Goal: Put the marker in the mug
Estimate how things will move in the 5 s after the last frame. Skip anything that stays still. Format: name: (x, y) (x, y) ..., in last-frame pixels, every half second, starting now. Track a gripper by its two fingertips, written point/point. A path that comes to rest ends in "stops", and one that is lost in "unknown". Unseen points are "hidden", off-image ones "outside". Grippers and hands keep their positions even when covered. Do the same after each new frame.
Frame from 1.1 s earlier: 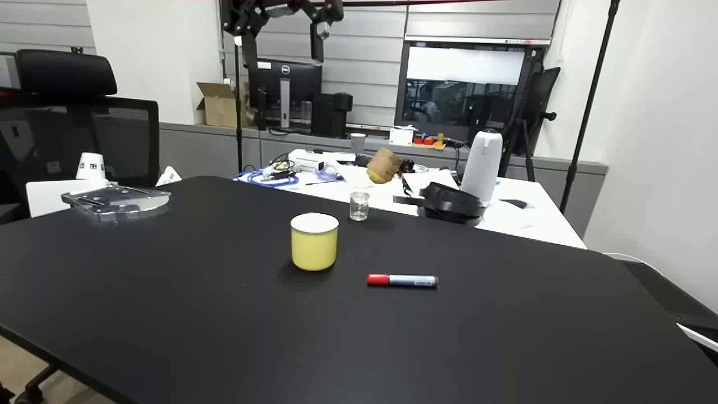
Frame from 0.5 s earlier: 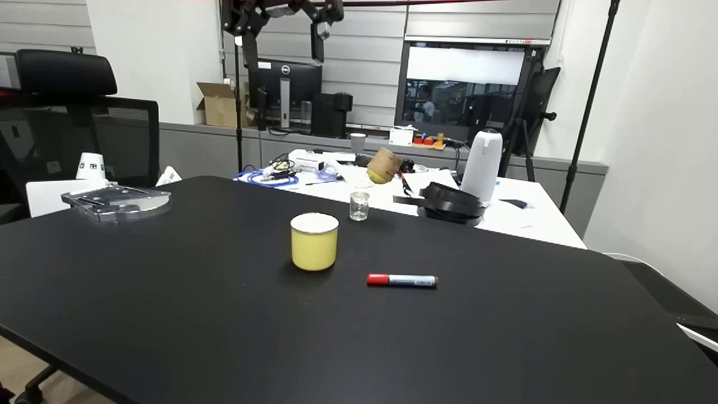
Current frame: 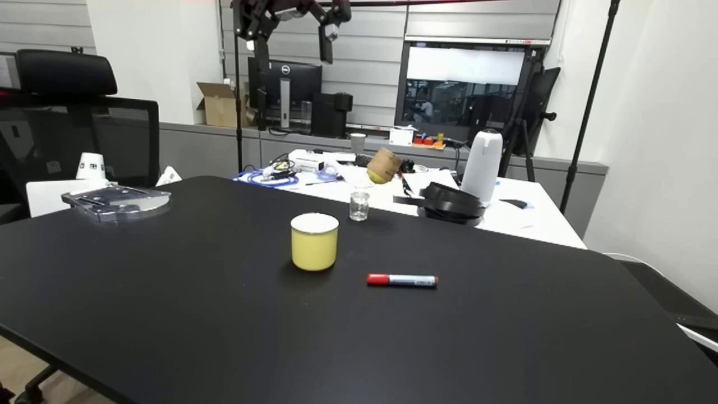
red-capped marker: (402, 281) (402, 281) (402, 281) (402, 281) (402, 281) (402, 281) (402, 281) (402, 281) (402, 281) (404, 278) (395, 250)
gripper: (326, 63)/(268, 73) (395, 117)/(348, 122) (400, 172)/(369, 163) (396, 181)/(369, 170) (418, 241)/(394, 224) (419, 263)/(403, 243) (410, 264)/(398, 243) (399, 281)/(389, 258) (396, 290)/(387, 269) (398, 285)/(395, 277) (411, 268)/(408, 263)

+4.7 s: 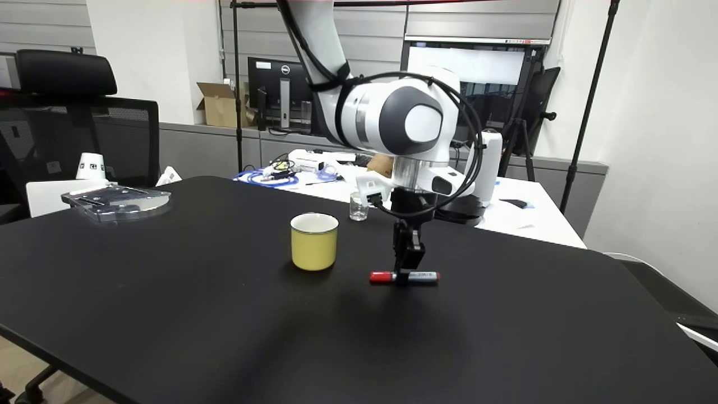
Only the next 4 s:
red-capped marker: (405, 277) (390, 237) (375, 197) (345, 175) (324, 182) (313, 189) (301, 191) (305, 196) (309, 201)
gripper: (401, 284)/(399, 278) (413, 250)/(410, 246) (391, 197)/(386, 195) (340, 178)/(335, 177) (328, 188)/(322, 186) (308, 200)/(300, 197) (303, 198)/(295, 194) (312, 199)/(304, 195) (311, 208)/(303, 204)

